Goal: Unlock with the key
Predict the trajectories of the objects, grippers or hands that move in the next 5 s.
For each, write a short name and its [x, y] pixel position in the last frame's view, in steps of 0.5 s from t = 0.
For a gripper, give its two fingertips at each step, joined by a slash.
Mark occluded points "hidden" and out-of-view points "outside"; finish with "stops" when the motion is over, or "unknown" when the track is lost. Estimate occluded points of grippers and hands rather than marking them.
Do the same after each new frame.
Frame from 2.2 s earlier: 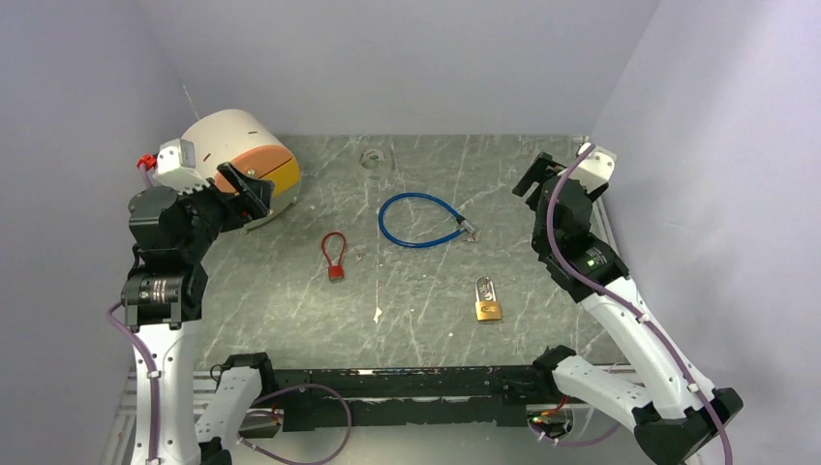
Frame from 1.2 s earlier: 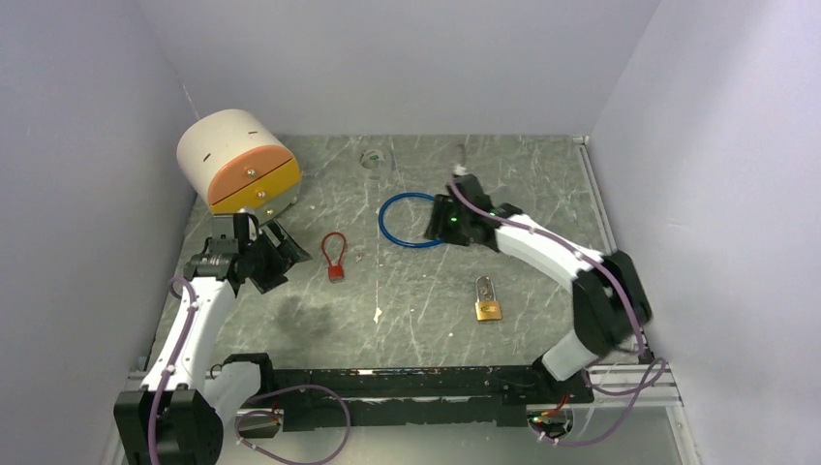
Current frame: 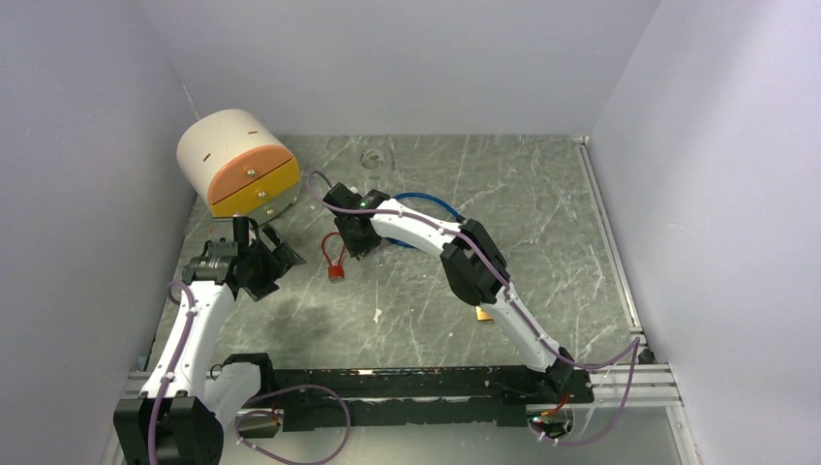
small silver keys on a ring: [359, 256] [362, 257] [364, 258] [344, 231] [338, 220] [343, 222] [349, 220] [353, 222] [351, 225] [346, 229] [344, 235]
robot's left gripper: [278, 286]/[303, 261] [281, 283]/[305, 259] [295, 274]/[316, 250] [313, 245]/[325, 220] [327, 215]/[336, 218] [356, 232]/[357, 234] [355, 228]/[358, 231] [356, 230]/[356, 230] [351, 229]/[351, 229] [344, 236]/[344, 236] [344, 239]/[344, 239]
robot's right gripper: [358, 256]/[367, 252] [362, 252]/[362, 252] [365, 253]/[366, 253] [347, 226]/[347, 226] [338, 217]/[339, 217] [344, 218]/[345, 218] [352, 215]/[353, 215] [355, 213]/[356, 213] [355, 218]/[368, 214] [343, 222]/[346, 217] [339, 229]/[342, 223]

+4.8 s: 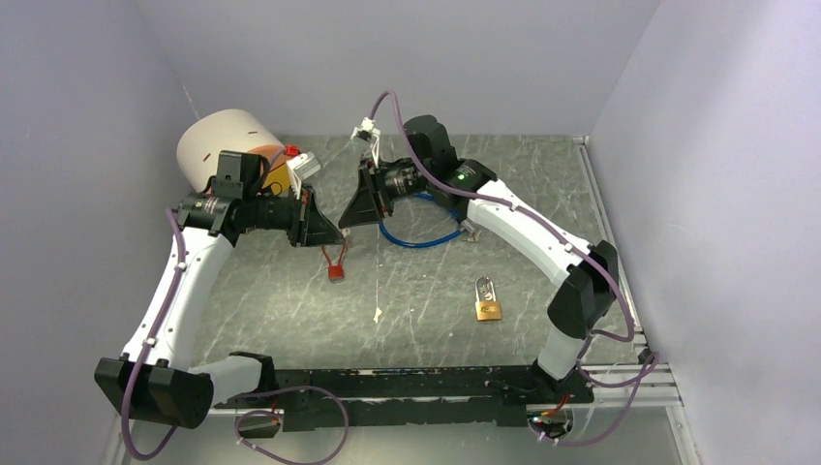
small silver keys on a ring: [344, 234] [344, 236] [345, 236] [361, 185] [361, 161] [358, 162] [357, 162] [359, 165] [364, 186] [361, 203] [361, 205]
robot's left gripper: [344, 239]/[344, 239] [344, 240]/[344, 240] [344, 238]/[344, 239] [343, 202]/[353, 209] [341, 152]/[342, 153] [351, 151]/[350, 150] [350, 155]/[352, 156] [352, 153]/[352, 153] [353, 176]/[353, 176] [354, 194]/[354, 194] [354, 194]/[354, 194]
robot's right gripper: [339, 224]/[341, 220] [341, 231]/[342, 230] [341, 231]/[341, 231] [365, 177]/[365, 177] [365, 149]/[365, 149] [359, 152]/[359, 152] [358, 150]/[358, 150] [358, 148]/[358, 148] [372, 167]/[371, 160] [361, 192]/[360, 188] [359, 196]/[359, 194]

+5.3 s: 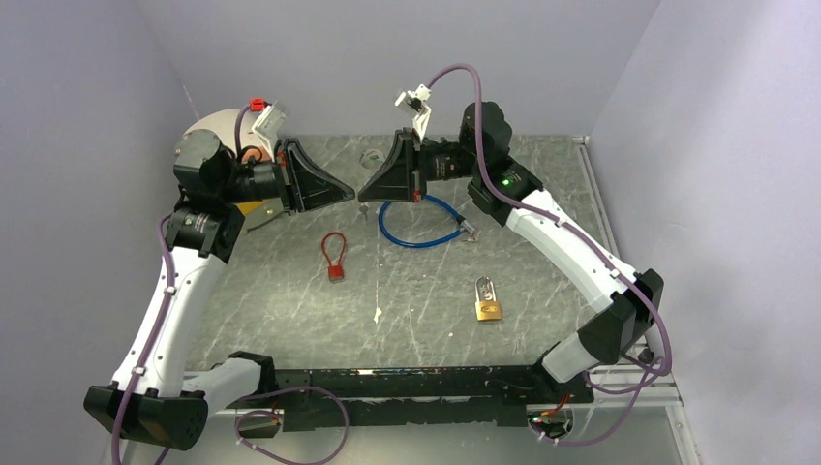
red cable padlock: [335, 258] [335, 258] [335, 258] [335, 258] [340, 253] [350, 241] [362, 258] [367, 260] [371, 249] [371, 236] [372, 235]
small silver keys on a ring: [362, 207] [368, 204] [386, 215] [404, 229] [414, 236] [416, 238] [412, 238] [412, 240] [401, 249] [393, 251] [391, 252]
robot's left gripper: [354, 192]/[354, 192] [325, 161]/[344, 170] [294, 204]/[325, 193] [314, 264]/[346, 254] [332, 268]/[345, 264] [345, 247]/[355, 244] [358, 266]/[368, 262] [364, 268]/[373, 263] [369, 262]/[377, 255] [372, 244]/[378, 235] [373, 244]/[378, 235]
robot's right gripper: [358, 196]/[358, 196] [368, 189]/[368, 189] [385, 194]/[385, 193] [409, 225]/[409, 225] [417, 232]/[417, 232] [418, 232]/[418, 232] [414, 232]/[414, 232] [413, 234]/[414, 234] [406, 242]/[406, 242] [396, 247]/[396, 247] [395, 248]/[395, 248]

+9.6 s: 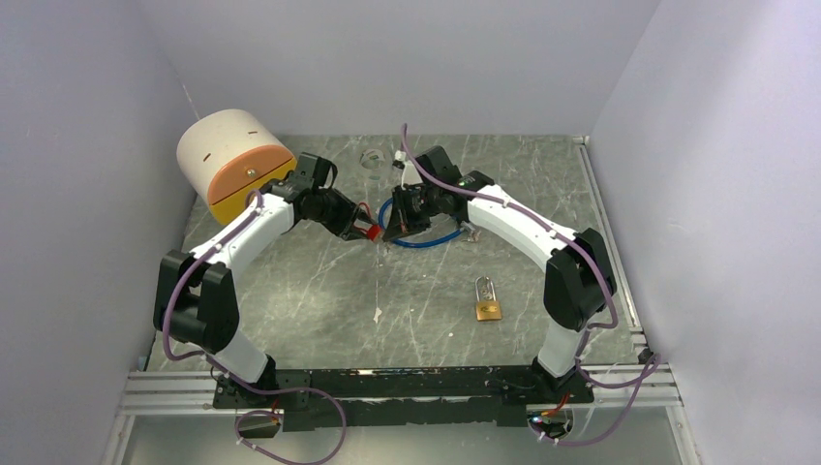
red cable padlock: [369, 226] [366, 227] [361, 226] [354, 221] stops
small silver keys on a ring: [382, 241] [381, 241] [376, 240] [384, 252] [378, 243] [372, 236] [372, 236] [371, 236] [372, 237] [371, 237] [366, 233]
robot's left gripper: [370, 234]/[376, 225] [366, 235]/[370, 225] [360, 233]/[364, 223] [354, 227]/[357, 216] stops
robot's right gripper: [386, 238]/[386, 238] [384, 239]/[384, 239] [378, 236]/[379, 236] [386, 247]/[386, 247] [378, 235]/[378, 235] [375, 233]/[376, 233] [374, 232]/[374, 232] [372, 232]/[373, 232] stops

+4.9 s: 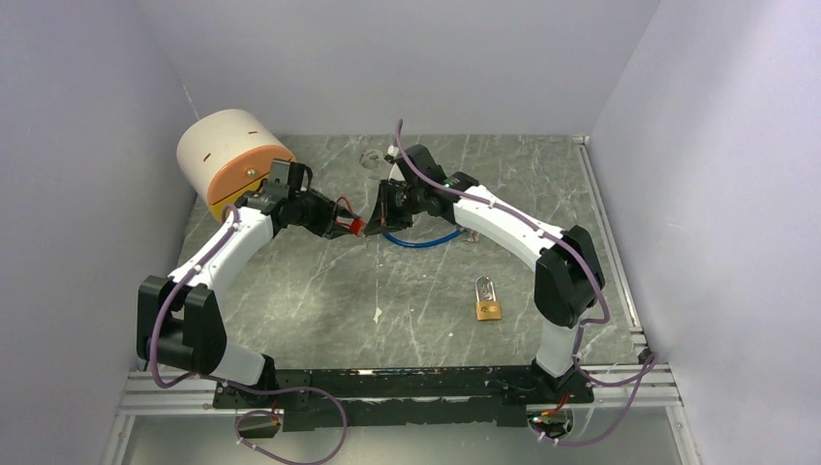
robot's right gripper: [367, 231]/[367, 231] [364, 228]/[364, 228] [370, 229]/[375, 230] [377, 227]/[387, 227] [375, 227]/[378, 227] [372, 226]/[373, 226] [368, 226]/[368, 226] [360, 226]/[360, 226] [365, 223]/[372, 224] stops

